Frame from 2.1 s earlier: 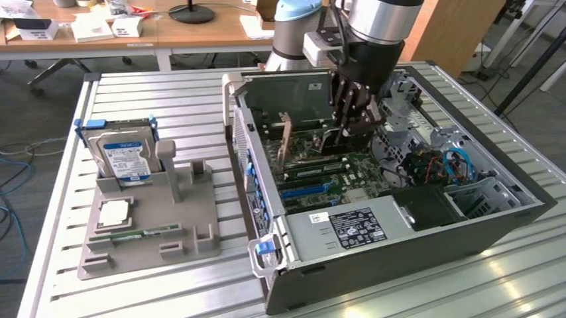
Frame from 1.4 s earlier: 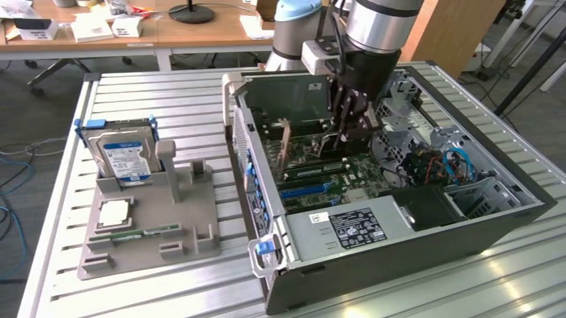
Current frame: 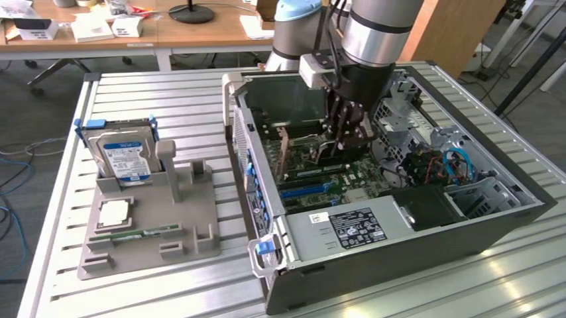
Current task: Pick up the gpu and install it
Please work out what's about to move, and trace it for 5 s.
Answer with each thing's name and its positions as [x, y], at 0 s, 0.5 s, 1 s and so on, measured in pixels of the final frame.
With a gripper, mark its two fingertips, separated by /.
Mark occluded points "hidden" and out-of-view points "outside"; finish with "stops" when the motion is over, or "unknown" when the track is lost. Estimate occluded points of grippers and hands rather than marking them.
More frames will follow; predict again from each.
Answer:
graphics card with metal bracket: [319, 156] [318, 157] [317, 158] [317, 159] [316, 163] [315, 165] [315, 167] [314, 169] [313, 169] stops
gripper: [332, 149]/[335, 156] [330, 150]/[334, 156] [329, 150]/[333, 157] [329, 152]/[332, 158] [328, 155]/[331, 161] [326, 158]/[330, 165] [326, 161]/[329, 168] [325, 162]/[329, 168] [325, 162]/[328, 168] stops

